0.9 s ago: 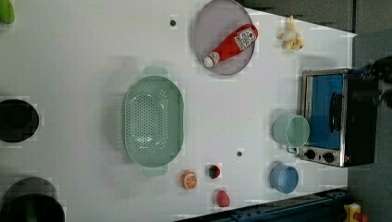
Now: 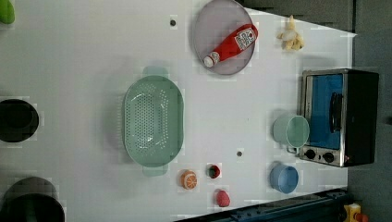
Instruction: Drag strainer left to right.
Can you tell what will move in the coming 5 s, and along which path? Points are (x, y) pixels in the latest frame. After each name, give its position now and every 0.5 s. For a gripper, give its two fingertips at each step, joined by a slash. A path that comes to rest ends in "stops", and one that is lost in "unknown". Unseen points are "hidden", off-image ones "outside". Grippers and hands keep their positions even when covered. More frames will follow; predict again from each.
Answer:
green oval strainer: (153, 121) (153, 121) (153, 121) (153, 121) (167, 121) (178, 120) (192, 120) (214, 118) (236, 117) (249, 117) (259, 115)
black robot gripper: outside outside (170, 132)/(183, 166) (153, 115)/(161, 147) (171, 108)/(175, 138) (182, 107)/(185, 136) (195, 109)/(198, 137) (219, 106)/(221, 132) (238, 106)/(240, 131) (250, 107)/(252, 131) (264, 106)/(267, 129)

